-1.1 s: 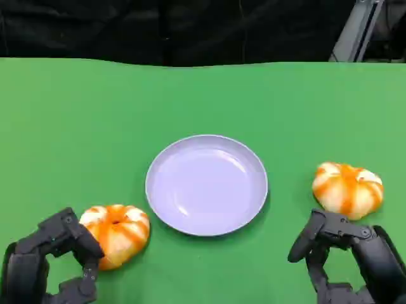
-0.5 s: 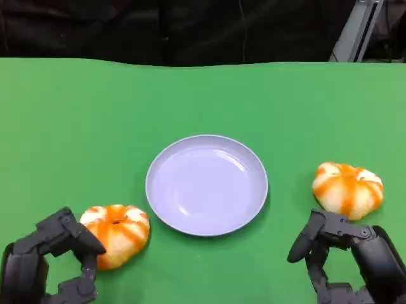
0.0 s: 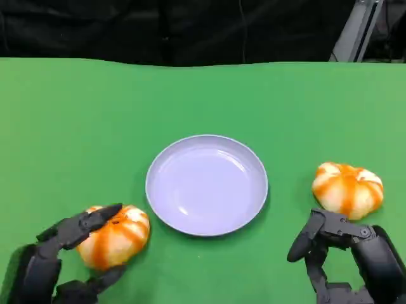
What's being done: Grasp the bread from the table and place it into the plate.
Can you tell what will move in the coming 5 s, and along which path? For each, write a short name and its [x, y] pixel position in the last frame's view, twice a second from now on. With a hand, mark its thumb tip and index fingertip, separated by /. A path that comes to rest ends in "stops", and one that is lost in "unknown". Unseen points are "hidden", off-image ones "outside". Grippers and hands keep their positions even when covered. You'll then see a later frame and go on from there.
orange-striped bread roll: [114, 237] [114, 237] [114, 227] [114, 217] [115, 208] [154, 182] [184, 168] [197, 172] [199, 175] stops
left robot hand: [123, 268]/[120, 206] [119, 286]/[118, 194] [120, 271]/[122, 197] [122, 255]/[126, 199] [123, 239]/[130, 201] [160, 214]/[169, 179] [185, 204]/[202, 159] [191, 214]/[216, 143] [186, 223]/[198, 141] [163, 240]/[168, 167] [135, 256]/[138, 209]

